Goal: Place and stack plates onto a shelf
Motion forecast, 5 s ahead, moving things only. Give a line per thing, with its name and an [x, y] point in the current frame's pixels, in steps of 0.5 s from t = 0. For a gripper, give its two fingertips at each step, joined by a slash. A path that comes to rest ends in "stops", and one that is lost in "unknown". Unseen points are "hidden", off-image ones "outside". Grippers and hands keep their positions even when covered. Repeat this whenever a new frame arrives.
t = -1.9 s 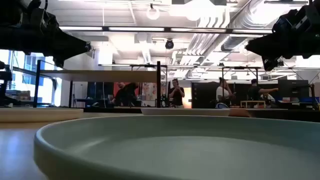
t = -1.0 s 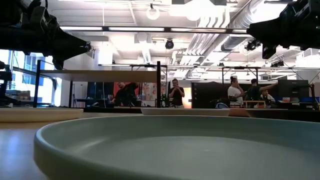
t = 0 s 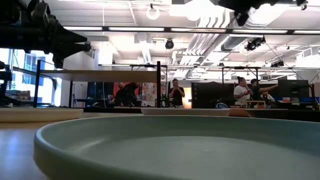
white plate: [186, 112] [186, 112] [186, 112] [186, 112] [186, 112] [186, 112] [185, 111] [182, 108] [172, 94] [159, 75] [149, 50]
robot's right gripper: [218, 0]/[217, 4] [199, 15]/[198, 19] [187, 31]/[185, 37] [191, 82]/[188, 86] [192, 104]/[190, 106] [197, 122]/[195, 122] [194, 121]/[193, 121] [185, 108]/[185, 108] [169, 76]/[169, 76] [155, 46]/[155, 46] [146, 13]/[146, 13]

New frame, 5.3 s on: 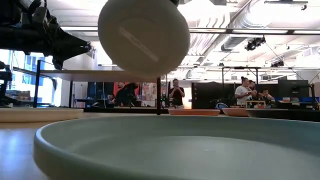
white plate: [143, 35] [134, 17] [131, 20] [129, 27] [129, 44] [130, 62] [132, 66] stops
robot's right gripper: outside outside [136, 4]/[136, 4] [138, 19]/[138, 19] [134, 44]/[134, 44] [136, 58]/[136, 58] [140, 65]/[140, 65] [140, 65]/[140, 65] [142, 67]/[142, 67] [140, 66]/[140, 66] [145, 69]/[143, 67]

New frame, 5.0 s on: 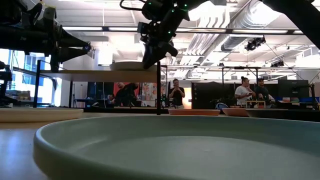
robot's left gripper: [88, 52]/[88, 46] [88, 52]/[88, 46] [88, 51]/[88, 45] [88, 51]/[88, 44] [88, 37]/[86, 30] [83, 8]/outside [74, 8]/outside [55, 15]/[46, 3] [8, 35]/outside outside outside
robot's right gripper: [145, 69]/[143, 67] [143, 67]/[141, 66] [142, 57]/[139, 54] [132, 22]/[132, 21] outside outside outside outside outside outside outside

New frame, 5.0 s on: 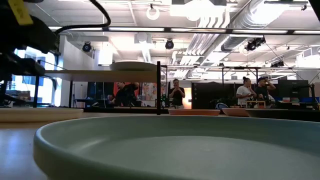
light green plate: hidden hidden hidden [22, 55] [67, 55] [112, 38] [126, 23] [132, 18] [134, 23] [146, 31] [143, 35]
robot's left gripper: outside outside outside [3, 75]/[2, 75] [73, 58]/[73, 58] [98, 51]/[98, 51] [112, 31]/[112, 31] [115, 31]/[115, 31] [115, 31]/[115, 31] [114, 32]/[117, 27] [109, 18]/[111, 13]
robot's right gripper: outside outside outside outside outside/[157, 3] [152, 4]/[158, 10] [158, 10]/[164, 15] [164, 18]/[164, 18] [165, 22]/[165, 22] [171, 26]/[171, 26] [172, 35]/[172, 35]

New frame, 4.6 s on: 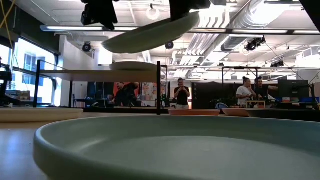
light green plate: [150, 33] [140, 36] [137, 40] [140, 44] [138, 47] [136, 54] [135, 61] [135, 62] [134, 63] [132, 63] [131, 64]
robot's left gripper: [114, 30]/[116, 24] [108, 16]/[110, 10] [108, 17]/[110, 12] [111, 21]/[114, 18] [110, 25]/[114, 22] stops
robot's right gripper: [175, 28]/[175, 28] [167, 38]/[167, 38] [155, 43]/[155, 43] [156, 41]/[156, 41] [153, 52]/[153, 52] [152, 55]/[152, 55] [151, 60]/[151, 60] [152, 60]/[152, 60] [150, 59]/[152, 60] [142, 55]/[144, 57] [148, 53]/[149, 55]

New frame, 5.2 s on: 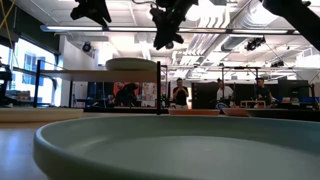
black plate: [296, 116] [296, 116] [296, 116] [296, 116] [296, 116] [296, 116] [296, 116] [291, 112] [267, 92] [236, 67] [207, 30]
robot's left gripper: [107, 27]/[110, 23] [103, 29]/[105, 25] [104, 33]/[105, 29] [105, 33]/[106, 29] [106, 33]/[107, 29] [106, 33]/[107, 30] [107, 34]/[108, 30] [107, 36]/[109, 32] [108, 38]/[110, 35] stops
robot's right gripper: [154, 47]/[155, 48] [170, 27]/[172, 30] [190, 18]/[193, 21] [248, 56]/[251, 57] [278, 89]/[280, 88] [278, 110]/[281, 110] [284, 122]/[287, 121] [277, 114]/[277, 114] [239, 75]/[239, 75] [213, 43]/[213, 43] outside

